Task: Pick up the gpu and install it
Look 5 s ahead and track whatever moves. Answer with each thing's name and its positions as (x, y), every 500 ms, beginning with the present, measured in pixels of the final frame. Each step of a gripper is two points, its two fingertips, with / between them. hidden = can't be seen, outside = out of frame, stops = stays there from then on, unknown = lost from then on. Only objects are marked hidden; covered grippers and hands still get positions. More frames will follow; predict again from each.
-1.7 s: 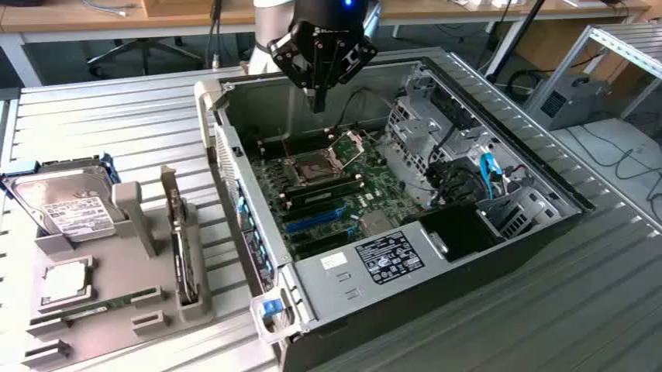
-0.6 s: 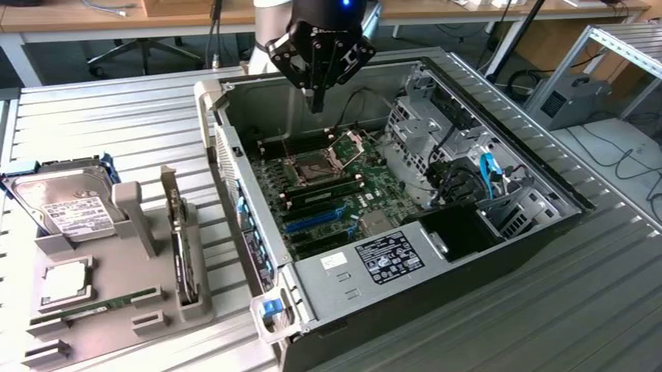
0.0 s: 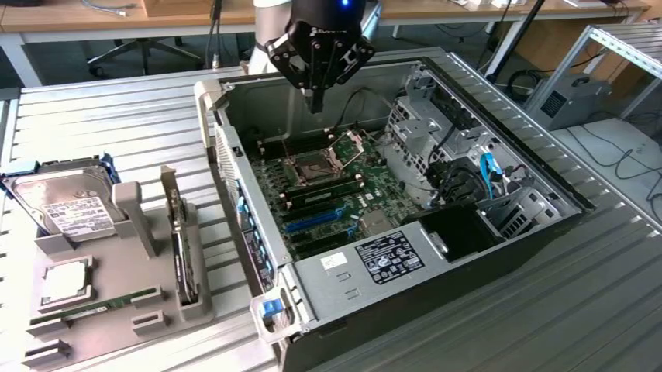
gripper: (315, 107)/(314, 108) (313, 108)/(313, 108) (313, 108)/(312, 108) (311, 108)/(311, 108) (309, 108)/(309, 108) (307, 109)/(306, 109) (304, 109)/(304, 109) (301, 110)/(301, 110) stops

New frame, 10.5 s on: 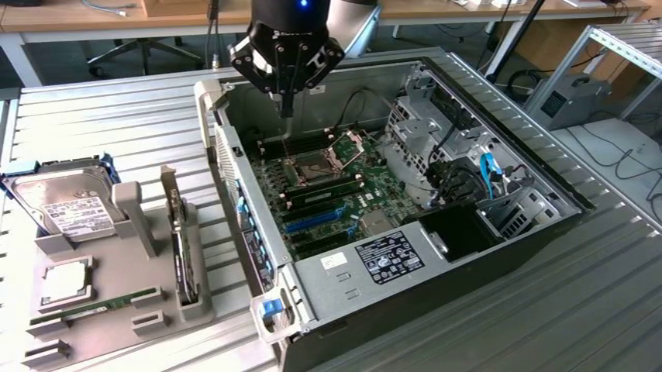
gripper: (286, 113)/(285, 113) (285, 113)/(284, 113) (284, 113)/(283, 113) (283, 113)/(282, 113) (281, 113)/(281, 113) (280, 113)/(280, 113) (279, 114)/(279, 114) (276, 114)/(276, 114) stops

